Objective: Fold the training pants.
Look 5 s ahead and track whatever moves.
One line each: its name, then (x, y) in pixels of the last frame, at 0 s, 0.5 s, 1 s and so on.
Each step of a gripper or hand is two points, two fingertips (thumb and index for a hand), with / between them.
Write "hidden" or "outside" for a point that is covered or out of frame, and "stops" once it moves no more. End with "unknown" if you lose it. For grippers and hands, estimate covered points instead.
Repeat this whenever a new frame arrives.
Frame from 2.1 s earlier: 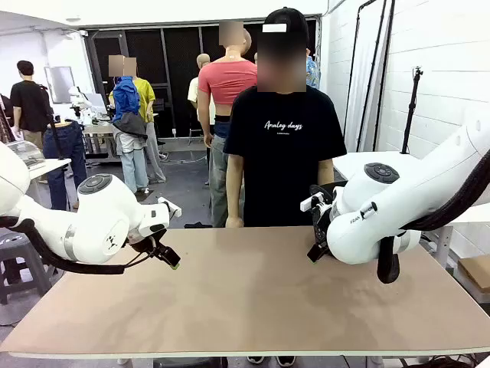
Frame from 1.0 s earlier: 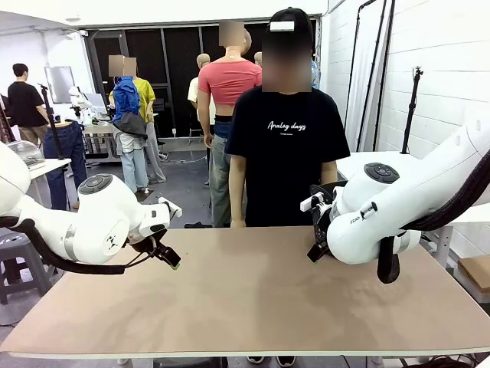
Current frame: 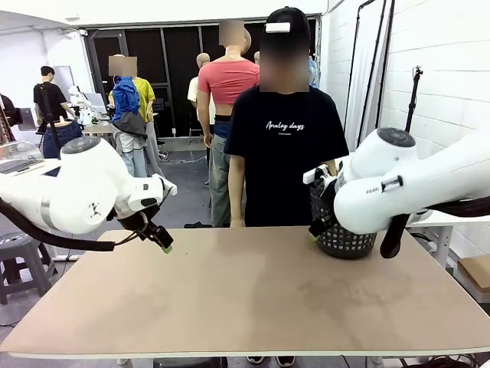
gray training pants: (346, 232) (346, 232) (346, 232) (346, 232) (346, 232) (346, 232) (346, 232) (346, 231) (347, 220) (323, 171) (282, 100)
hand on the left: (244, 233)/(239, 243) (244, 232)/(238, 242) (243, 231)/(238, 241) (256, 218)/(253, 228) (292, 168)/(299, 176) (341, 202)/(348, 209) (350, 214)/(358, 221) (352, 215)/(358, 221) (347, 197)/(354, 203) (305, 139)/(308, 141) (240, 59)/(237, 57)
robot's left gripper: (169, 251)/(147, 238) (170, 225)/(148, 212) (169, 216)/(146, 203) stops
robot's right gripper: (335, 224)/(313, 237) (336, 204)/(313, 217) (341, 196)/(319, 210) (349, 196)/(327, 211) stops

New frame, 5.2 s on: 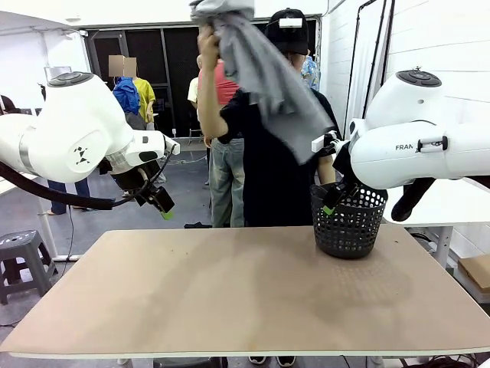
gray training pants: (265, 72) (253, 138) (253, 179) (272, 184) (260, 241) (262, 249) (261, 251) (260, 256) (258, 268) (255, 267) (253, 248)
hand on the left: (214, 27)/(209, 23) (229, 102)/(231, 98) (241, 154)/(245, 153) (242, 159)/(238, 170) (242, 142)/(244, 140) (247, 141)/(253, 140) (249, 148)/(250, 152) (245, 157)/(245, 165) (235, 172)/(234, 179) (227, 170)/(226, 176) (223, 143)/(222, 150)
hand on the right: outside outside (266, 135)/(261, 140) (268, 121)/(263, 127) (267, 166)/(263, 172) (281, 172)/(275, 177) (263, 160)/(257, 176) (259, 159)/(253, 178) (276, 174)/(272, 186) (286, 172)/(283, 179) (286, 143)/(284, 150)

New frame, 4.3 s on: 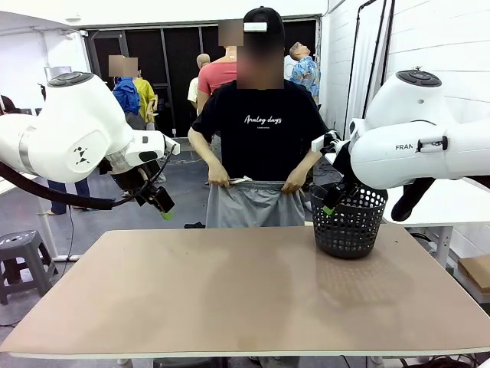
gray training pants: (256, 274) (254, 256) (251, 237) (244, 207) (242, 191) (249, 199) (255, 205) (258, 210) (262, 215) (255, 218) (250, 216)
hand on the left: (228, 180)/(227, 187) (225, 154)/(224, 161) (221, 127)/(220, 134) (203, 92)/(202, 100) (189, 73)/(194, 73) (207, 79)/(219, 75) (224, 90)/(235, 88) (233, 102)/(241, 101) (242, 113)/(247, 115) (242, 111)/(235, 116) (244, 106)/(238, 113)
hand on the right: (286, 183)/(283, 191) (286, 154)/(283, 161) (286, 125)/(284, 132) (283, 89)/(280, 99) (286, 61)/(278, 81) (278, 76)/(271, 95) (270, 93)/(264, 108) (269, 99)/(263, 112) (268, 104)/(261, 116) (266, 107)/(258, 119) (270, 127)/(264, 139)

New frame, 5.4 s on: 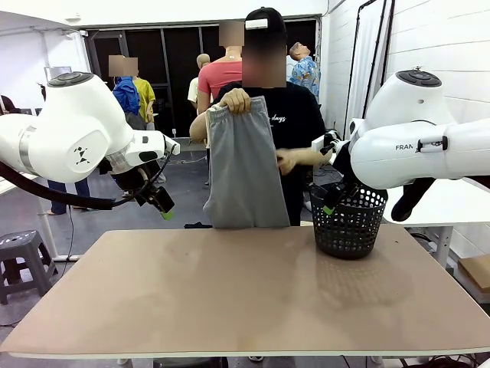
gray training pants: (247, 212) (241, 210) (240, 206) (243, 215) (246, 224) (244, 228) (240, 228) (240, 221) (241, 219) (244, 217) (247, 216)
hand on the left: (247, 100)/(248, 110) (251, 98)/(252, 109) (244, 92)/(245, 103) (239, 106)/(240, 117) (235, 120)/(235, 131) (242, 128)/(241, 139) (245, 125)/(244, 137) (244, 115)/(244, 126) (248, 110)/(245, 123) (259, 105)/(249, 123) (270, 101)/(253, 123)
hand on the right: (276, 153)/(273, 163) (271, 183)/(269, 195) (277, 205)/(276, 217) (269, 168)/(265, 179) (260, 132)/(254, 141) (252, 126)/(244, 136) (270, 120)/(274, 124) (294, 175)/(297, 186) (303, 210)/(307, 220) (308, 212)/(312, 223) (313, 215)/(316, 226)

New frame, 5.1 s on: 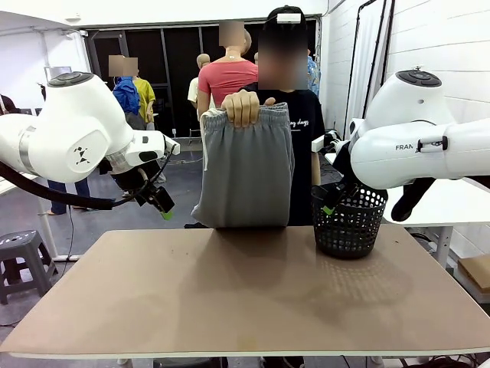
gray training pants: (248, 215) (249, 219) (250, 222) (251, 224) (250, 226) stops
hand on the left: (273, 100)/(254, 123) (281, 108)/(259, 129) (287, 116)/(262, 136) (285, 122)/(261, 141) (285, 125)/(261, 144) (286, 127)/(262, 145) stops
robot's left gripper: (168, 217)/(145, 203) (168, 217)/(145, 203) (168, 217)/(145, 203) (157, 210)/(143, 189) (149, 211)/(148, 188) (150, 213)/(153, 190) (155, 215)/(157, 192) (162, 217)/(164, 194) (181, 211)/(185, 188) (197, 205)/(199, 183) (207, 200)/(208, 178)
robot's right gripper: (348, 196)/(327, 211) (348, 196)/(327, 211) (348, 196)/(327, 211) (349, 184)/(333, 203) (342, 179)/(339, 203) (341, 182)/(342, 206) (340, 183)/(340, 206) (333, 191)/(333, 213) (315, 189)/(314, 211) (303, 186)/(301, 207) (295, 187)/(296, 207)

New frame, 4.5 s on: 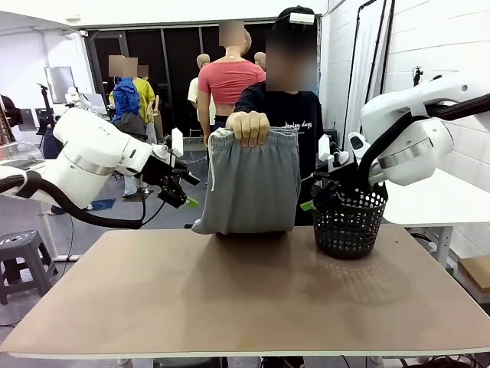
hand on the left: (285, 128)/(262, 143) (285, 129)/(263, 145) (286, 130)/(263, 145) (285, 129)/(263, 144) (284, 129)/(263, 144) (283, 129)/(263, 144) (280, 128)/(260, 143) (278, 128)/(258, 144) (277, 130)/(257, 146) (277, 133)/(257, 149) (274, 133)/(256, 149)
robot's left gripper: (197, 205)/(199, 183) (207, 200)/(208, 178) (215, 193)/(217, 172) (219, 184)/(219, 164) (223, 183)/(222, 165) (226, 184)/(226, 166) (231, 178)/(232, 160) (235, 178)/(235, 161) (237, 171)/(237, 163) (238, 170)/(238, 169) (237, 172)/(237, 171)
robot's right gripper: (303, 186)/(301, 207) (295, 187)/(296, 207) (290, 181)/(292, 202) (278, 171)/(282, 191) (274, 165)/(278, 184) (269, 157)/(273, 175) (267, 160)/(270, 178) (263, 161)/(266, 176) (260, 166)/(263, 173) (262, 172)/(262, 173) (261, 170)/(262, 171)

